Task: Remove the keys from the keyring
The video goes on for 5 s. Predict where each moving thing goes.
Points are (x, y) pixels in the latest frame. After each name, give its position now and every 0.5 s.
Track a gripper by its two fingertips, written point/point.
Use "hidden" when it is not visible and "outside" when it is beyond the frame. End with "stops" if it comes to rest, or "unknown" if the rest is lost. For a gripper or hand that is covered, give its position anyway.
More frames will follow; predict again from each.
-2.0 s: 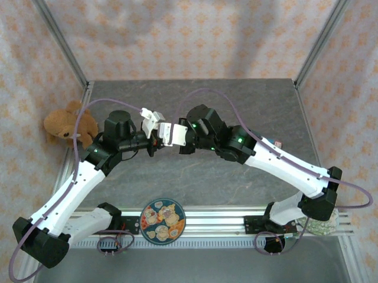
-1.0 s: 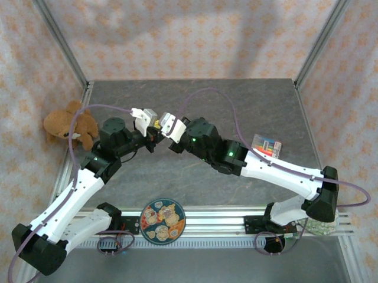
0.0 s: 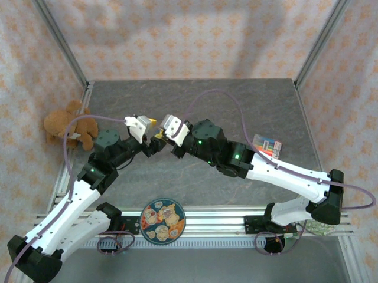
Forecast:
keyring with blue tag: hidden (175, 126) (182, 125) (183, 126) (180, 128) (178, 127) (179, 125) (178, 124) (177, 121) (178, 113) (174, 113)
small metal key: hidden (176, 120) (184, 119) (186, 121) (182, 122) (181, 121) (181, 119) (182, 117) (181, 114) (184, 105) (181, 105)
robot's left gripper: (157, 122)/(168, 132) (155, 125)/(167, 136) (153, 122)/(167, 130) (166, 121)/(178, 137) (170, 120)/(181, 141) (174, 123)/(184, 143) (176, 125)/(185, 145) (176, 124)/(186, 144) (160, 117)/(174, 133) (161, 102)/(166, 107) (167, 99)/(166, 107)
robot's right gripper: (162, 130)/(162, 130) (177, 121)/(177, 121) (189, 116)/(189, 116) (185, 124)/(185, 124) (182, 127)/(182, 127) (181, 124)/(181, 124) (181, 122)/(181, 122) (181, 119)/(181, 119) (181, 117)/(181, 117) (182, 109)/(182, 109) (178, 108)/(178, 108)

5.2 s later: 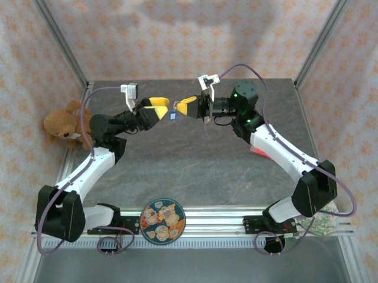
keyring with blue tag: (173, 113) (174, 113) (174, 113) (173, 114) (173, 115) (174, 116) (175, 115) (178, 115) (178, 120) stops
small metal key: (180, 104) (180, 105) (179, 106) (179, 106) (180, 107) (180, 110) (184, 110) (187, 108) (186, 112) (185, 114) (184, 116)
robot's left gripper: (169, 100)/(167, 108) (175, 104)/(174, 112) (176, 106)/(178, 113) (175, 107)/(176, 110) (173, 106)/(173, 106) (170, 106)/(170, 106) (161, 101)/(162, 103) (159, 103)/(163, 107) (163, 107)/(169, 112) (171, 112)/(177, 119) (176, 114)/(179, 118)
robot's right gripper: (178, 107)/(178, 107) (177, 108)/(177, 108) (176, 110)/(176, 110) (176, 110)/(176, 110) (177, 109)/(177, 109) (179, 112)/(179, 112) (184, 111)/(184, 111) (187, 111)/(187, 111) (185, 115)/(185, 115) (184, 117)/(184, 117) (183, 118)/(183, 118)

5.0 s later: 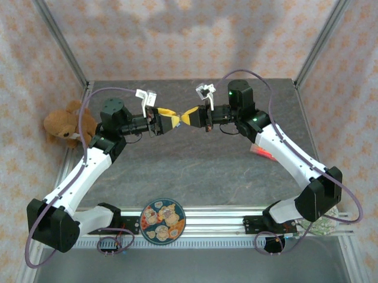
small metal key: (184, 116) (184, 116) (186, 115) (190, 113) (191, 112) (185, 112) (184, 119) (184, 119) (183, 120) (182, 120) (180, 117)
robot's left gripper: (176, 114)/(179, 118) (177, 116)/(177, 116) (175, 112)/(175, 113) (162, 108)/(168, 111) (161, 116)/(169, 118) (167, 114)/(174, 118) (172, 117)/(177, 121) (175, 120)/(178, 122) (177, 121)/(177, 121) (175, 118)/(175, 118) (171, 113)/(171, 113)
robot's right gripper: (183, 118)/(183, 118) (182, 118)/(182, 118) (185, 118)/(185, 118) (189, 114)/(189, 114) (192, 114)/(192, 114) (184, 117)/(184, 117) (182, 122)/(182, 122) (182, 122)/(182, 122) (181, 124)/(181, 124) (181, 122)/(181, 122) (179, 118)/(179, 118)

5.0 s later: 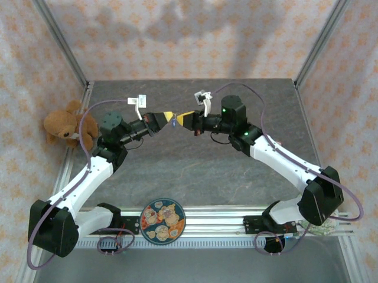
keyring with blue tag: (174, 121) (171, 118) (178, 113) (175, 125) (176, 130) (176, 131) (176, 131) (179, 129) stops
small metal key: (180, 117) (178, 113) (185, 108) (183, 119) (183, 123) (183, 123) (183, 123) (185, 123) (186, 122) (184, 120) (183, 120)
robot's left gripper: (171, 113)/(171, 113) (168, 109)/(168, 109) (160, 109)/(164, 110) (167, 111)/(172, 113) (172, 119)/(177, 121) (174, 120)/(177, 122) (176, 123)/(177, 124) (176, 120)/(176, 120) (176, 116)/(176, 116) (169, 114)/(172, 114) (175, 110)/(176, 111)
robot's right gripper: (179, 118)/(179, 118) (176, 115)/(176, 115) (184, 112)/(184, 112) (182, 125)/(182, 125) (182, 126)/(182, 126) (182, 126)/(182, 126) (182, 126)/(182, 126) (183, 124)/(183, 124) (184, 124)/(184, 124) (189, 118)/(189, 118) (182, 122)/(182, 122)

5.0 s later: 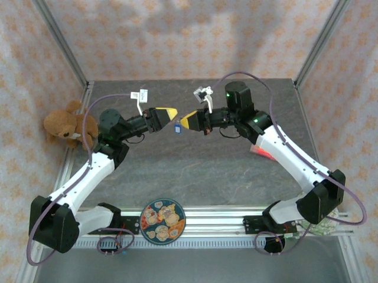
keyring with blue tag: (178, 127) (174, 119) (173, 119) (174, 118) (174, 115) (170, 119) (166, 133) (164, 144) hidden (154, 142) (154, 142)
small metal key: (183, 120) (181, 113) (181, 111) (182, 110) (185, 112) (190, 118) (195, 128) (200, 136) hidden hidden (198, 141)
robot's left gripper: (175, 110)/(176, 111) (180, 108)/(176, 109) (180, 109)/(177, 109) (178, 109)/(177, 109) (177, 109)/(177, 109) (172, 104)/(172, 104) (164, 119)/(164, 119) (161, 141)/(162, 141) (145, 136)/(156, 133) (136, 136)/(148, 134) (136, 138)/(148, 136)
robot's right gripper: (182, 122)/(182, 122) (179, 115)/(179, 115) (178, 115)/(178, 115) (180, 112)/(180, 112) (182, 113)/(182, 113) (187, 118)/(187, 118) (195, 128)/(195, 128) (202, 137)/(202, 137) (200, 140)/(200, 140) (196, 138)/(196, 138) (186, 136)/(202, 137)

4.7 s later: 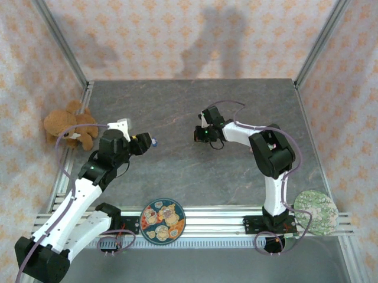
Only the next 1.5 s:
robot's left gripper: (136, 137)/(148, 135) (135, 138)/(149, 136) (118, 133)/(140, 129) (108, 141)/(130, 138)
robot's right gripper: (195, 137)/(195, 137) (197, 134)/(215, 136) (236, 117)/(259, 121) (264, 133)/(284, 140)

